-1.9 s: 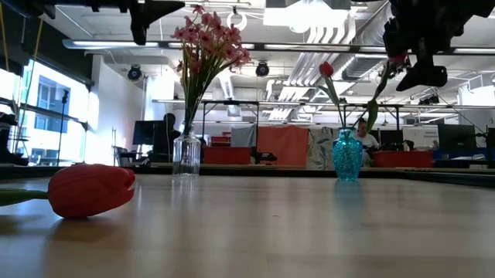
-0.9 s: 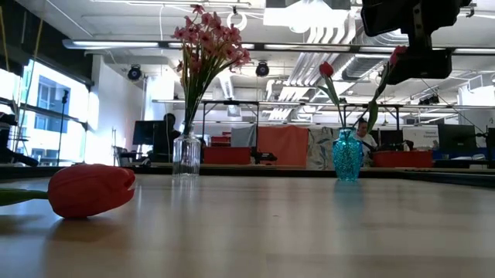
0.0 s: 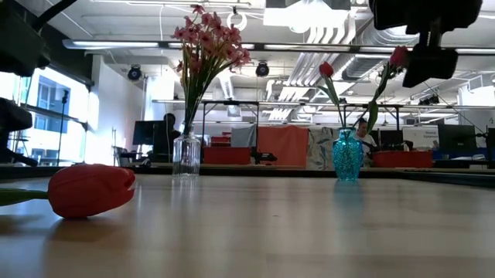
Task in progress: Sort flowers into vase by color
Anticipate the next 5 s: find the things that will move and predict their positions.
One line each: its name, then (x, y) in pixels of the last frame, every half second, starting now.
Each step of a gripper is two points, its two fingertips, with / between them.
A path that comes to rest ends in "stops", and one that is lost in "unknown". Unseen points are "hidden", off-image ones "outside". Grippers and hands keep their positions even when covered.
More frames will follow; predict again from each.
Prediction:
red tulip with green stem: (66, 193) (147, 91) (259, 53) (346, 28) (336, 48) (338, 54) (339, 61) (334, 62) (339, 73) (351, 87) (352, 88)
robot's left gripper: outside (85, 115)/(85, 114) (305, 17)/(305, 17) (348, 27)/(348, 27) (335, 38)/(335, 38) (337, 40)/(337, 40) (338, 53)/(338, 53) (333, 48)/(333, 48) (336, 65)/(338, 64) (339, 76)/(349, 72) (332, 77)/(344, 72)
robot's right gripper: (405, 34)/(405, 84) outside/(420, 45) outside outside outside outside outside outside outside outside outside

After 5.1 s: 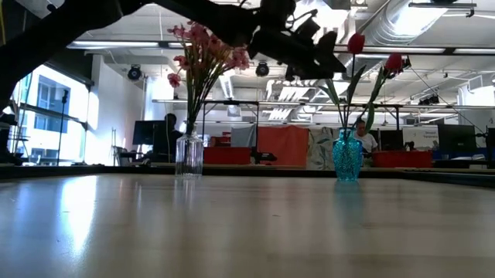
robot's left gripper: (332, 75)/(343, 70) (355, 44)/(363, 28) outside (223, 14)/outside outside outside (125, 8)/(125, 8) (126, 12)/(126, 12) stops
robot's right gripper: outside outside outside outside outside outside outside outside outside outside (399, 3)/(399, 3)

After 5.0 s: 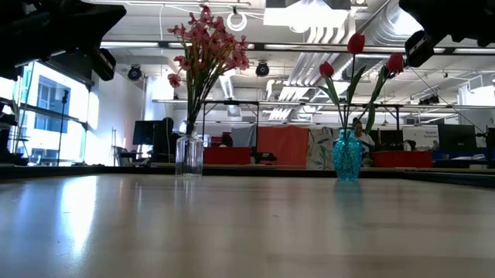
robot's left gripper: (126, 13)/(126, 13) (126, 13)/(126, 13) (126, 13)/(126, 13) (126, 13)/(126, 13) outside outside outside stops
robot's right gripper: (399, 3)/(399, 3) (399, 15)/(399, 15) (400, 73)/(400, 73) (404, 92)/(404, 92) (407, 53)/(407, 53) (408, 59)/(408, 59) stops

